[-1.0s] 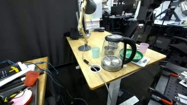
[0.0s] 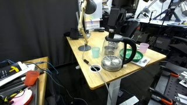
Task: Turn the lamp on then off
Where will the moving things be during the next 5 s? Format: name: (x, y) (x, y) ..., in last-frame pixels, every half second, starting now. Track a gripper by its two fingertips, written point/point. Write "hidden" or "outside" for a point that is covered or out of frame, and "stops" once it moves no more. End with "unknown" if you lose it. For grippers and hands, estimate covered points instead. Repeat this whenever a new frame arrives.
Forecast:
gripper: (117, 34)/(111, 37) (115, 34)/(109, 37) (109, 33)/(102, 37) (94, 40)/(86, 46) (90, 40)/(81, 47) (91, 40)/(82, 46) (93, 47)/(84, 54) (89, 50)/(80, 56) (87, 54)/(80, 59) (85, 54)/(83, 56) (86, 57)/(85, 57)

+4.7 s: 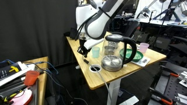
gripper: (86, 57)/(85, 57) (86, 56)/(86, 56) (85, 57)/(85, 57) (85, 60)/(85, 60) (85, 60)/(85, 60) (86, 60)/(86, 60) (87, 58)/(87, 58) (87, 58)/(87, 58) (88, 59)/(87, 59) (88, 61)/(88, 61) (85, 60)/(85, 60)

